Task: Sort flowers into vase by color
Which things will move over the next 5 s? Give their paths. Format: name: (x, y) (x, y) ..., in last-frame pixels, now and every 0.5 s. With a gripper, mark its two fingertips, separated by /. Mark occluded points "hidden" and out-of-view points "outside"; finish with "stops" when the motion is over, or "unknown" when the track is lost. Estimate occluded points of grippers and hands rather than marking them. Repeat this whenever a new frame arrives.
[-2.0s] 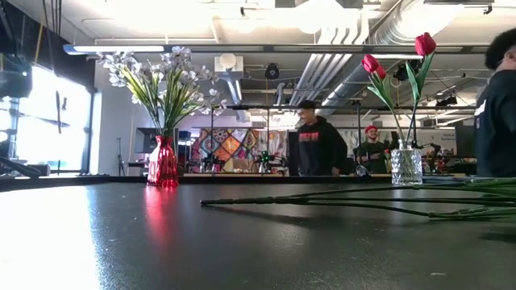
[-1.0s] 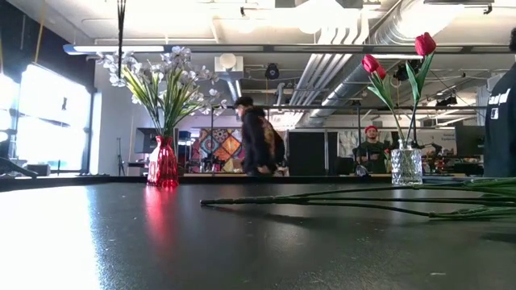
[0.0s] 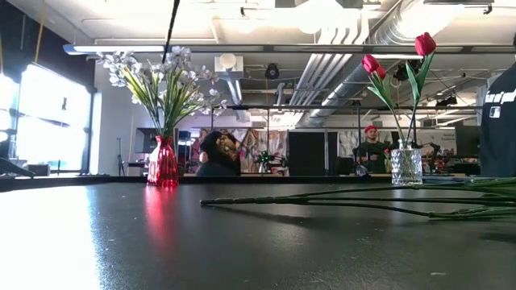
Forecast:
pink flower bunch: (172, 26) (172, 20) (172, 15) (164, 11) (149, 8) (153, 6) hidden hidden hidden hidden hidden

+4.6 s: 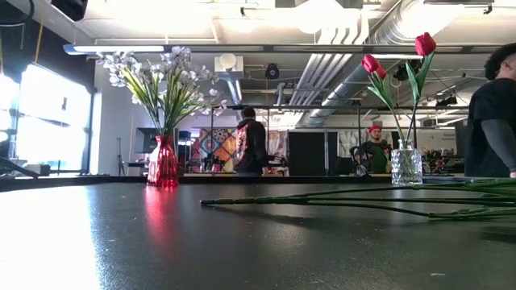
pink flower bunch: hidden hidden hidden hidden hidden hidden hidden (87, 2) (138, 70) (189, 138) (219, 179)

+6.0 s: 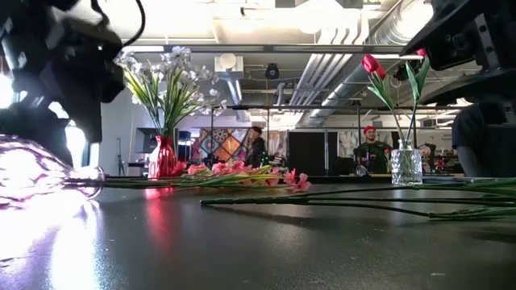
purple glass vase: (39, 176) (37, 175) (37, 166) (85, 68) (127, 28) (152, 20) (143, 45) (69, 89) (27, 142) (24, 144) (24, 145)
pink flower bunch: (219, 179) (219, 179) (224, 178) (283, 155) (313, 121) (328, 177) (310, 180) stops
pink flower bunch: (185, 176) (185, 176) (189, 175) (207, 162) (218, 174) stops
left gripper: (93, 143)/(63, 166) (90, 188)/(62, 200) (85, 180)/(71, 180) (149, 76)/(137, 94) (192, 24)/(182, 50) (209, 5)/(200, 31) (187, 20)/(176, 33) (99, 54)/(91, 61) (55, 102)/(62, 111) (40, 116)/(52, 116) (48, 97)/(48, 92)
right gripper: (400, 54)/(418, 101) (402, 58)/(417, 107) (406, 71)/(422, 117) (370, 31)/(386, 78) (325, 45)/(338, 92) (292, 29)/(301, 70) (281, 20)/(287, 60) (281, 12)/(289, 56) (281, 13)/(288, 56) (282, 11)/(289, 55) (283, 18)/(292, 61)

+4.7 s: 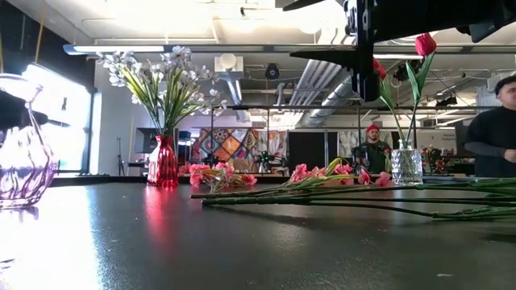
pink flower bunch: (310, 180) (310, 180) (310, 180) (310, 180) (310, 180) (310, 180) (310, 180) (310, 180) (301, 180) (307, 160) (324, 91)
left gripper: (34, 121)/(48, 118) (58, 81)/(48, 75) (81, 41)/(47, 31) (145, 38)/(146, 76) (214, 71)/(201, 103) (259, 96)/(239, 122) (304, 121)/(277, 142) (295, 167)/(266, 176) (281, 187)/(265, 189) (283, 164)/(278, 165) (304, 93)/(300, 95)
right gripper: (282, 10)/(289, 54) (284, 23)/(293, 66) (286, 36)/(297, 79) (298, 41)/(310, 87) (351, 99)/(367, 144) (378, 50)/(370, 94) (406, 0)/(374, 44) (404, 5)/(395, 51) (404, 14)/(404, 60) (402, 18)/(404, 62) (382, 10)/(385, 41)

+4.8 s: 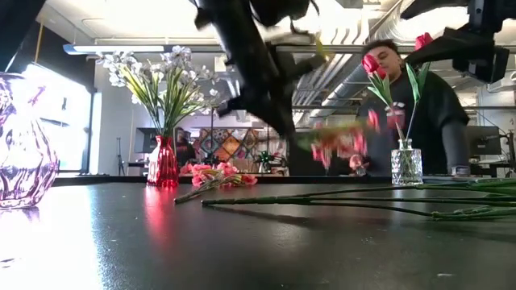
pink flower bunch: (319, 140) (332, 18) (373, 13) (368, 29) (316, 36) (310, 29) (327, 27) (264, 33) (195, 30) (153, 35) (130, 38)
left gripper: (293, 139)/(289, 140) (319, 23)/(316, 27) outside (342, 10)/(339, 13) (337, 14)/(333, 16) outside outside outside outside outside outside
right gripper: (401, 16)/(404, 60) (355, 0)/(357, 13) outside (324, 0)/(329, 10) outside outside outside outside outside (331, 0)/(327, 27) (330, 0)/(327, 27)

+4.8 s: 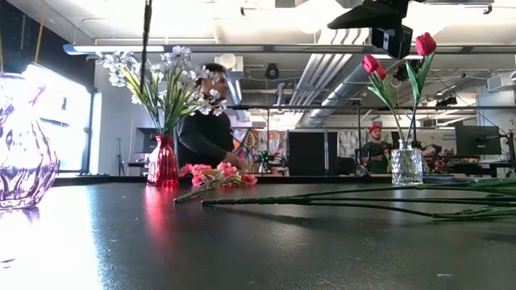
pink flower bunch: (146, 39) (105, 37) (64, 36) (43, 38) (23, 50) (24, 58) (46, 55) (51, 54) stops
pink flower bunch: (214, 179) (214, 179) (214, 179) (214, 179) (214, 179) (214, 179) (214, 179) (214, 179) (216, 178) (223, 157) (237, 122)
right gripper: (331, 0)/(327, 27) (330, 0)/(327, 27) (329, 0)/(326, 27) (328, 0)/(325, 28) (311, 7)/(317, 34) (281, 51)/(297, 80) (227, 99)/(249, 123) (197, 154)/(221, 165) (206, 181)/(224, 185) (236, 153)/(246, 155) (273, 108)/(277, 109)

